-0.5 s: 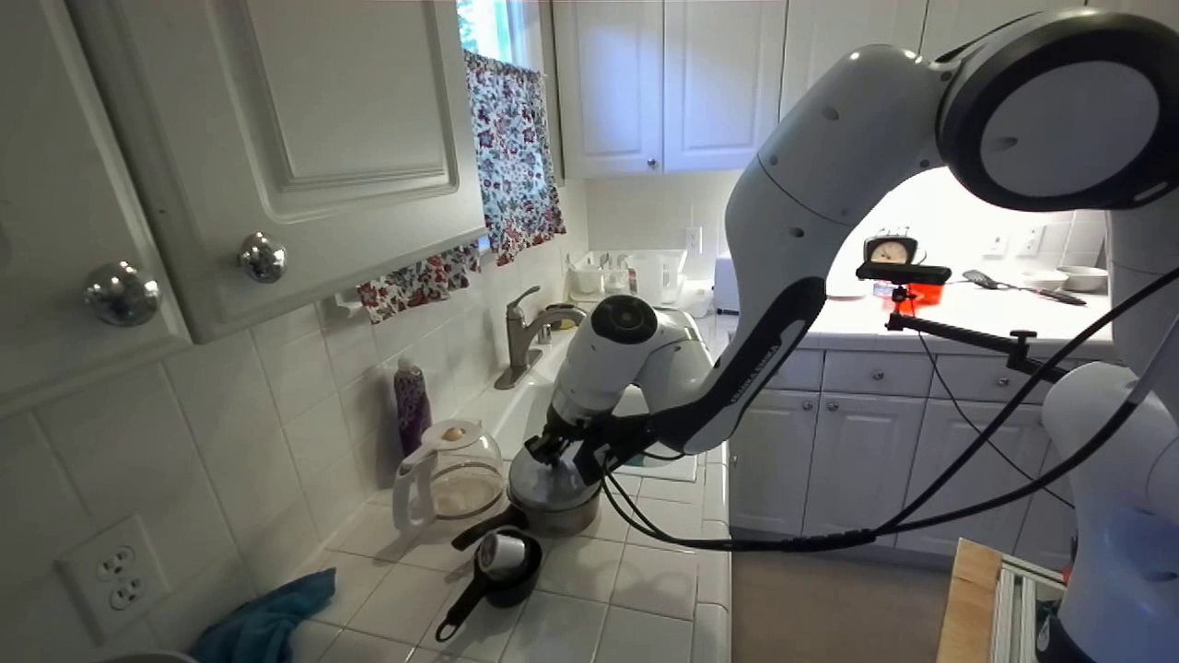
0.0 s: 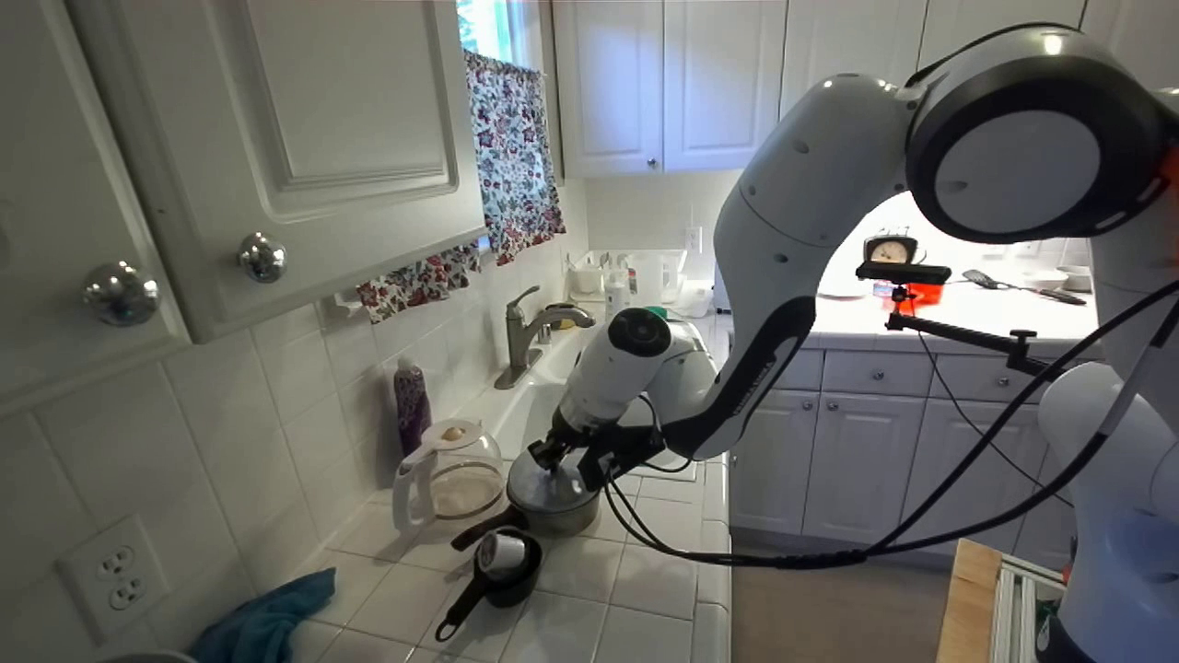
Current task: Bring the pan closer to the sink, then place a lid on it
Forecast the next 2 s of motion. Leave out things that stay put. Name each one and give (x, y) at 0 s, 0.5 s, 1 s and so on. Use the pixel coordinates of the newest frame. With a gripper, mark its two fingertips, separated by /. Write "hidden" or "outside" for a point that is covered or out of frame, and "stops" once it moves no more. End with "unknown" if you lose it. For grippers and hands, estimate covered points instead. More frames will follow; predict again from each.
gripper: (555, 459)/(544, 465) (556, 463)/(544, 468) (560, 467)/(544, 473) (585, 448)/(547, 463) (622, 448)/(579, 474)

